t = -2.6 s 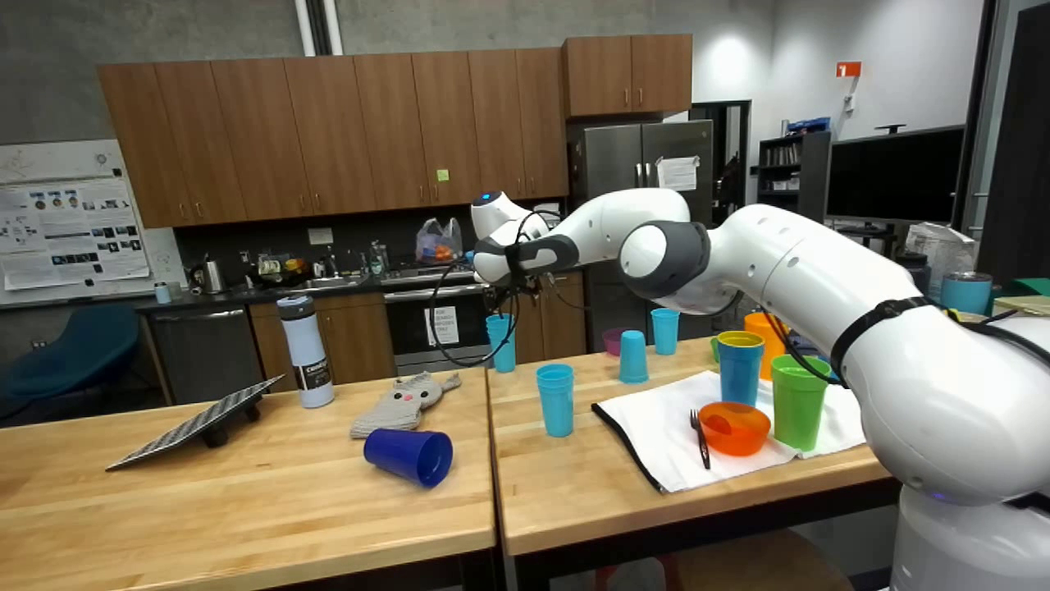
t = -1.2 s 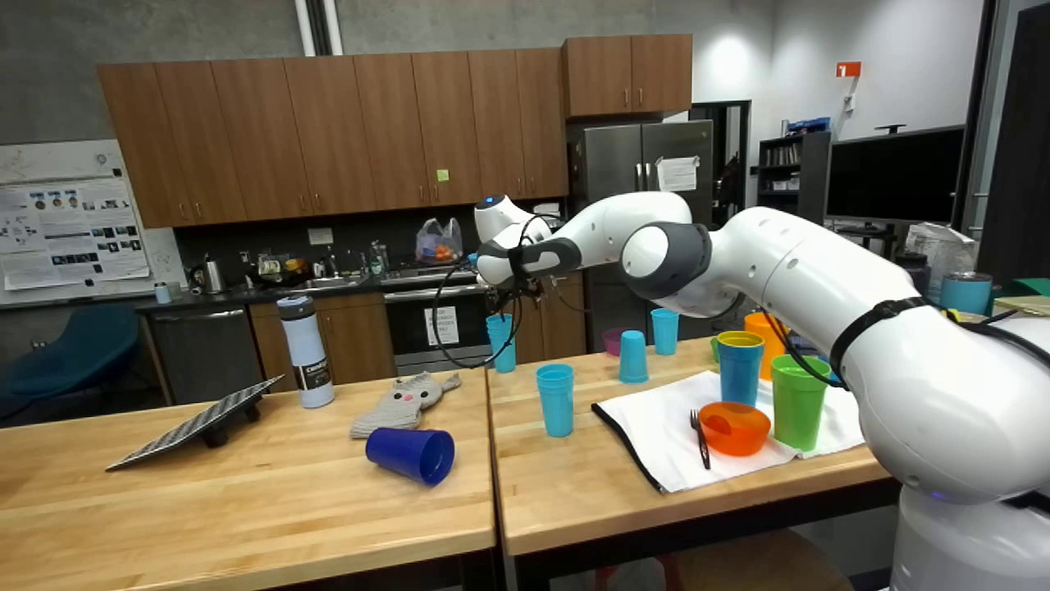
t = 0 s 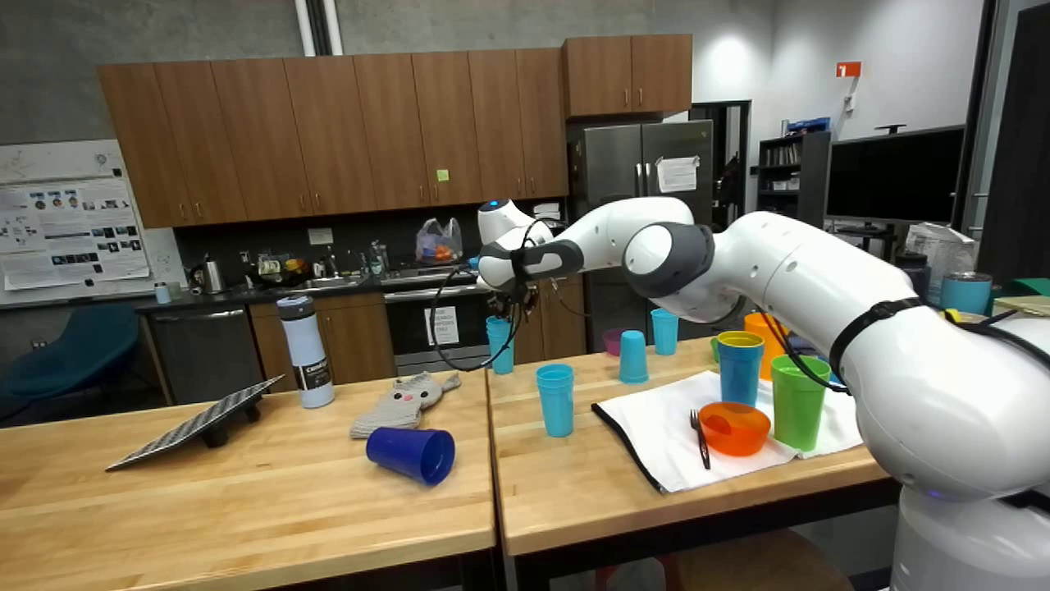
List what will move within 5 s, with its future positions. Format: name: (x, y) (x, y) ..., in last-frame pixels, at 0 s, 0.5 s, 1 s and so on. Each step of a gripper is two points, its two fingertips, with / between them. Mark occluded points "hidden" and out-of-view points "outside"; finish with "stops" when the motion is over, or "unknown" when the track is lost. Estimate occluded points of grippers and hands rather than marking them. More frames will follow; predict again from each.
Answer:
tall stack of light blue cups: (500, 343) (502, 345) (503, 346) (507, 352) (516, 356) (524, 355) (534, 357) (551, 366) (577, 376) (598, 388) (604, 383)
gripper: (511, 324)/(527, 319) (515, 322)/(517, 321) (514, 322)/(516, 322) (518, 328)/(520, 327) (523, 329)/(526, 328) (535, 328)/(537, 327) (542, 329)/(545, 328) (555, 336)/(557, 335) (579, 346)/(581, 345) (606, 364)/(609, 363) (620, 356)/(623, 356)

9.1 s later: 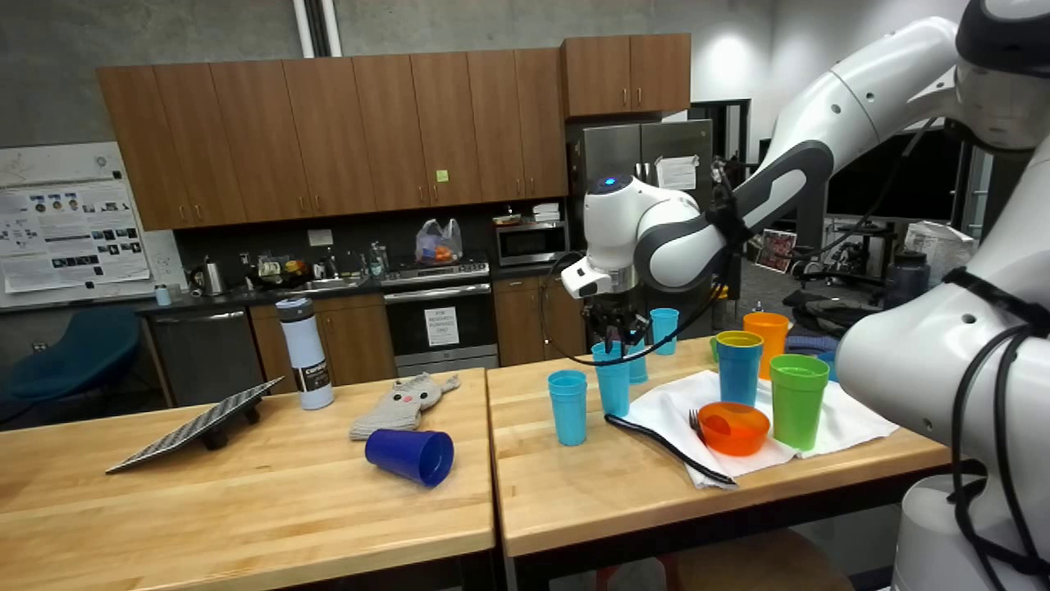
gripper: (609, 351)/(624, 355) (608, 351)/(625, 356) (593, 327)/(628, 341) (589, 310)/(625, 332) (590, 317)/(626, 338) (594, 325)/(630, 344) (591, 332)/(629, 348) (594, 340)/(634, 351) (617, 340)/(657, 350) (626, 347)/(668, 354) (626, 349)/(668, 355)

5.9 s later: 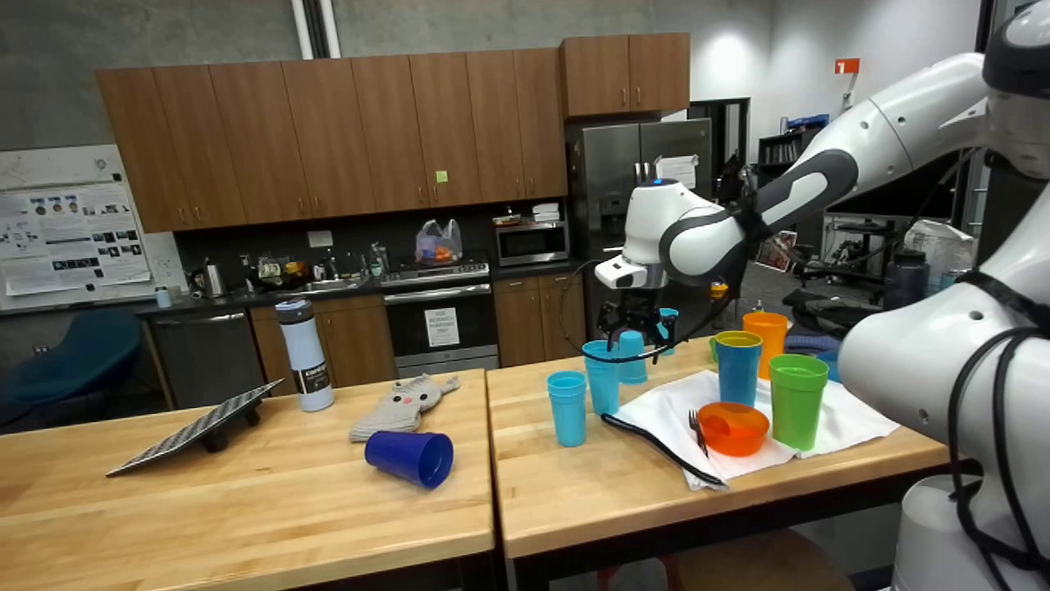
gripper: (612, 351)/(653, 362) (609, 345)/(650, 358) (622, 320)/(662, 336) (618, 323)/(657, 340) (604, 331)/(642, 348) (596, 337)/(633, 356) (590, 344)/(626, 363) (592, 351)/(628, 369) (596, 356)/(633, 372) (610, 360)/(649, 372) (612, 356)/(651, 367)

